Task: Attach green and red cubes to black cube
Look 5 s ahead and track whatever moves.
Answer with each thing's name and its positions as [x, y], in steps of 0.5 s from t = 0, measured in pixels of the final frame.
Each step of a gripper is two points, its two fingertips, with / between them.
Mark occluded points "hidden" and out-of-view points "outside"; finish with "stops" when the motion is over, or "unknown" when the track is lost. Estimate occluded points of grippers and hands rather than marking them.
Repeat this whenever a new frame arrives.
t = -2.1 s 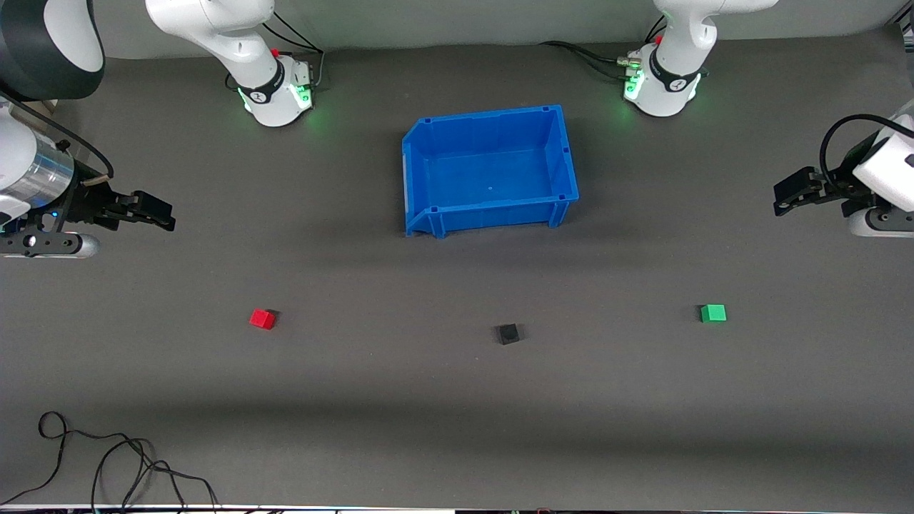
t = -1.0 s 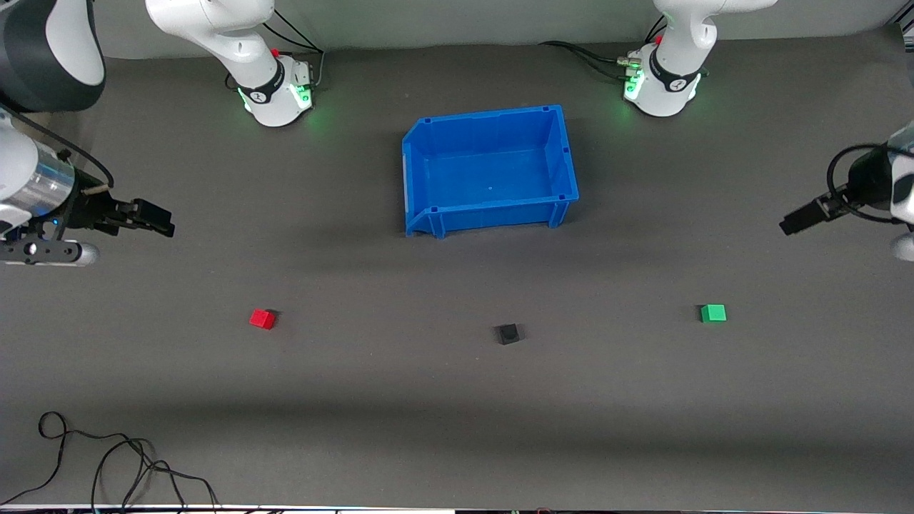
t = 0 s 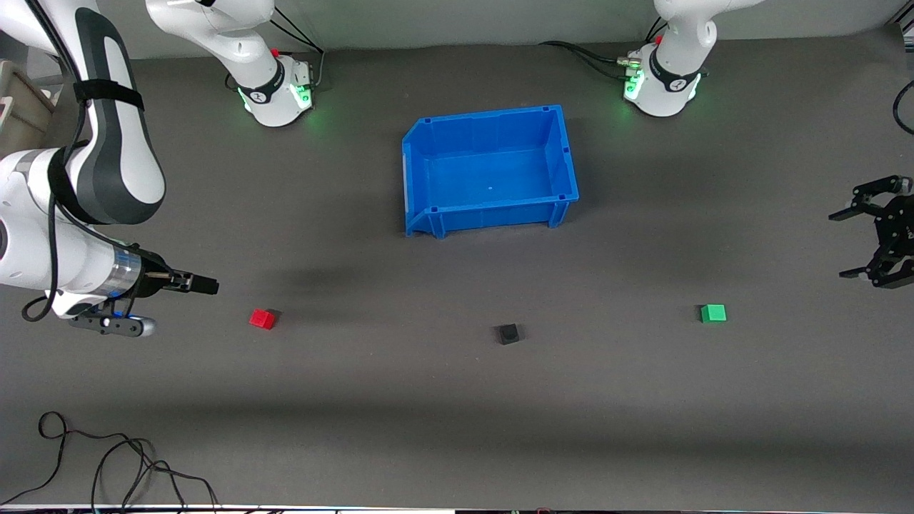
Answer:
green cube: [713, 313] [713, 313] [713, 313] [713, 313] [712, 311] [692, 314] [648, 322] [604, 331] [564, 331] [530, 329] [522, 326]
robot's left gripper: [842, 273]/[833, 221] [804, 307]/[786, 262] [748, 324]/[737, 284] [733, 329]/[724, 291] [721, 328]/[714, 292] [718, 323]/[715, 307] [692, 340]/[690, 323] [611, 343]/[609, 326] [553, 344]/[548, 329] [532, 337]/[526, 322] [528, 336]/[522, 321]
robot's right gripper: [174, 281]/[215, 289] [179, 269]/[204, 302] [161, 271]/[174, 310] [181, 297]/[176, 341] [213, 312]/[201, 355] [240, 312]/[228, 352] [257, 304]/[246, 341] [261, 300]/[250, 336] [264, 295]/[256, 331] [263, 305]/[257, 329] [263, 313]/[259, 328]

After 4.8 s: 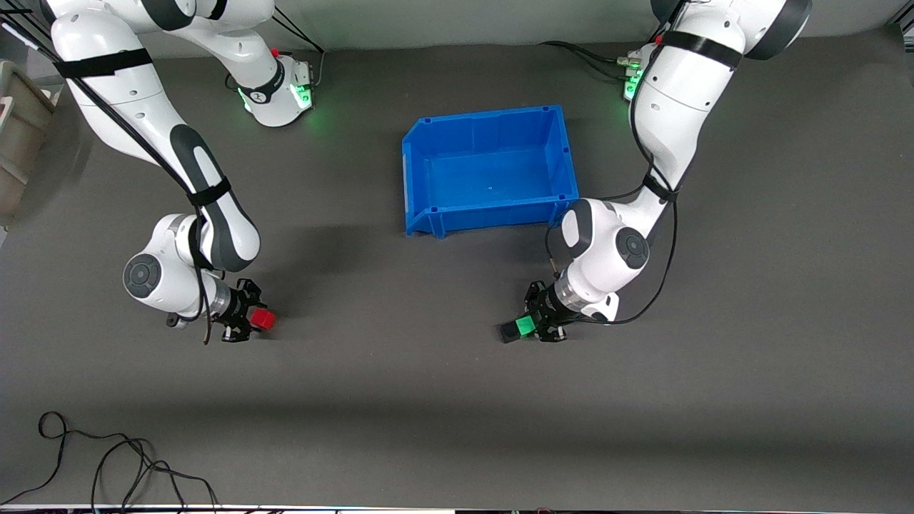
red cube: [263, 318] [263, 320] [269, 325] [310, 334] [364, 336] [401, 329] [432, 320] [450, 324] [462, 320] [466, 324] [470, 324]
green cube: [524, 326] [519, 325] [509, 324] [504, 324] stops
black cube: [508, 331] [504, 330] [493, 328] [488, 327] stops
robot's left gripper: [528, 335]/[522, 320] [521, 335]/[518, 320] [509, 333]/[507, 318] [506, 335]/[504, 319] [503, 333]/[502, 318] [503, 333]/[502, 318] [503, 333]/[502, 318] [508, 341]/[505, 304] [554, 354]/[552, 315] [630, 351]/[636, 311] [711, 328]/[732, 291]
robot's right gripper: [263, 308]/[257, 330] [263, 313]/[259, 328] [264, 320]/[260, 335] [309, 327]/[306, 344] [370, 331]/[369, 347] [390, 326]/[390, 343] [430, 312]/[432, 328] [447, 318]/[447, 333] [458, 314]/[457, 330] stops

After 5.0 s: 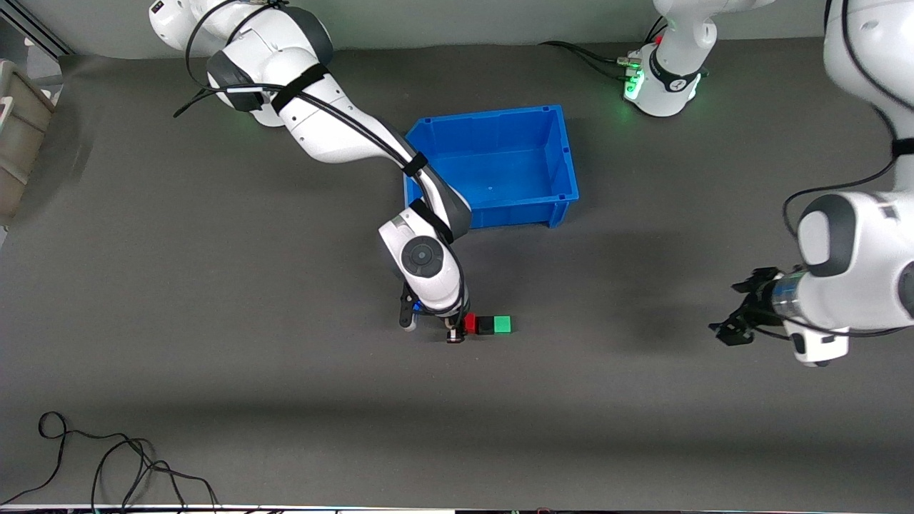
robot's left gripper: [715, 326]/[736, 289] [763, 295]/[796, 265] [791, 264]/[844, 251] [808, 223]/[870, 217] [780, 211]/[844, 209] [778, 210]/[841, 209] stops
robot's right gripper: [464, 318]/[463, 333] [467, 308]/[465, 338] [455, 318]/[451, 358] [365, 306]/[370, 355] [207, 269]/[245, 301] [89, 233]/[150, 245] [87, 231]/[148, 242] [90, 232]/[150, 243] [85, 232]/[144, 244] [54, 222]/[107, 227] [86, 211]/[139, 212]

